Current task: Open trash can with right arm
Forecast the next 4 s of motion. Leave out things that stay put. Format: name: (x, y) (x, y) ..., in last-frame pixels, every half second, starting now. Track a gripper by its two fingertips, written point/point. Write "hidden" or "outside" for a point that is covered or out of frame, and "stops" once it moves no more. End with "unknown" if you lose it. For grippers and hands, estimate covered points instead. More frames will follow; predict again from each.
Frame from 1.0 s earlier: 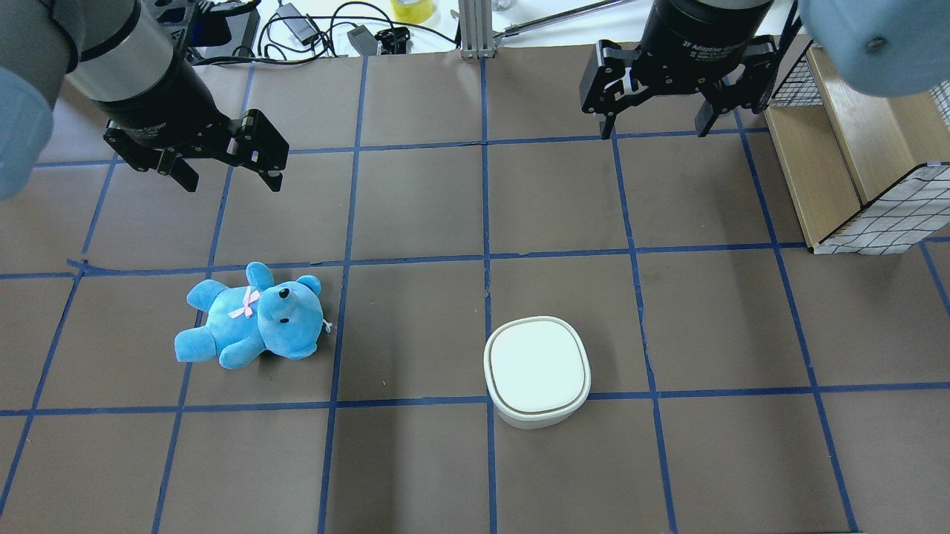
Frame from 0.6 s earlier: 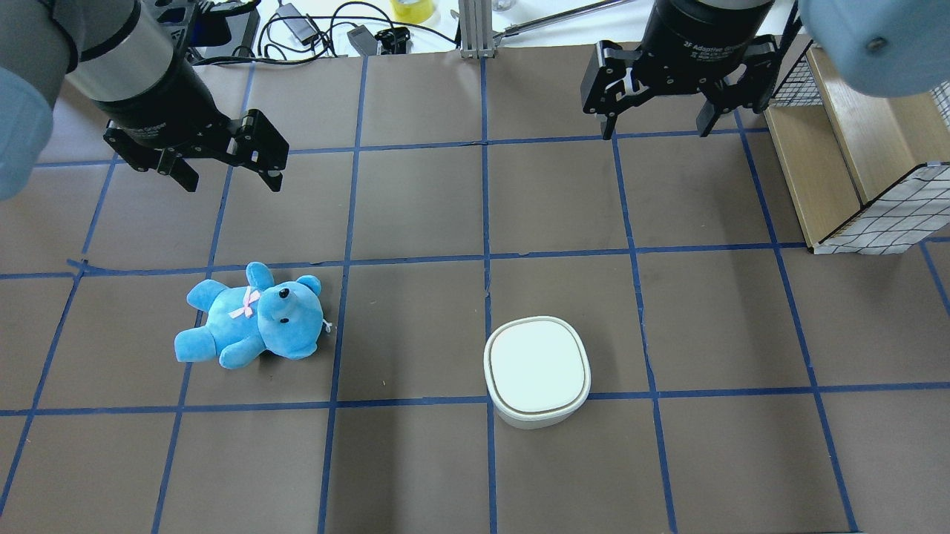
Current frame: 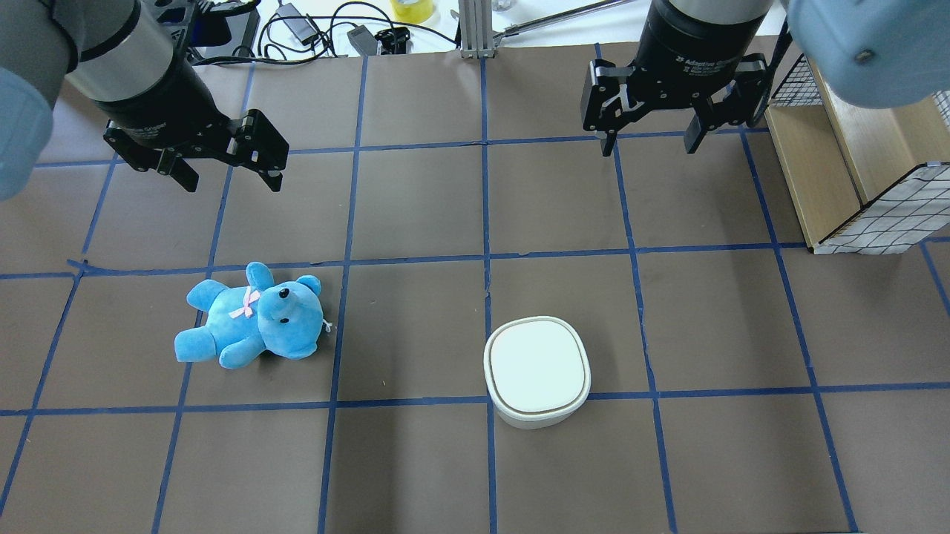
robot's right gripper: (605, 158)/(682, 156) (579, 231)/(594, 231) (544, 327)/(544, 327) (542, 366)/(542, 366) (540, 369)/(540, 369) (541, 371)/(543, 371) (506, 299)/(562, 300) (564, 176)/(648, 180) (625, 130)/(713, 133)

